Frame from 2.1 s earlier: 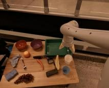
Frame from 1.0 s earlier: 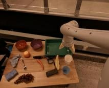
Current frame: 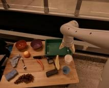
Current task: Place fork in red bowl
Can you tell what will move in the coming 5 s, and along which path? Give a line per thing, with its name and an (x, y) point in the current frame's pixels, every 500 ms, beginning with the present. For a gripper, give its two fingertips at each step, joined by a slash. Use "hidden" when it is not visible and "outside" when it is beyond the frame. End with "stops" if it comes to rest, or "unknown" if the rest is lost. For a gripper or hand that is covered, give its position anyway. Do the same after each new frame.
robot's right gripper: (62, 49)/(74, 53) (53, 50)/(66, 52) (39, 53)/(52, 51) (32, 56)/(45, 51) (31, 56)/(45, 51) (24, 56)/(37, 50) (19, 59)/(30, 52) (19, 59)/(30, 53) (14, 62)/(26, 55) (15, 64)/(26, 57) (17, 63)/(29, 57)

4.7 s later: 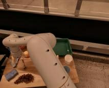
metal fork: (24, 64) (24, 64) (24, 64) (24, 64) (24, 64) (24, 64) (24, 64) (24, 63) (24, 60) (24, 57) (25, 51)
robot's right gripper: (16, 64)/(27, 57) (18, 63)/(29, 57) (18, 64)/(29, 58) (19, 65)/(30, 59) (20, 66)/(30, 60) (21, 66)/(29, 62) (24, 64)/(26, 63) (25, 64)/(26, 63) (25, 61)/(26, 61) (25, 56)/(26, 56) (27, 51)/(28, 50)

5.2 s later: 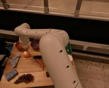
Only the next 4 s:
metal fork: (26, 48) (22, 44) (22, 44) (21, 43) (20, 42) (20, 42) (19, 42) (20, 43) (21, 44)
robot's right gripper: (27, 47)/(27, 47) (22, 42)/(23, 42) (22, 42)/(23, 42) (20, 41)/(20, 41) (21, 40)/(21, 39) (19, 39)/(20, 39) (16, 40)/(22, 38) (15, 41)/(23, 39) (16, 42)/(24, 40)

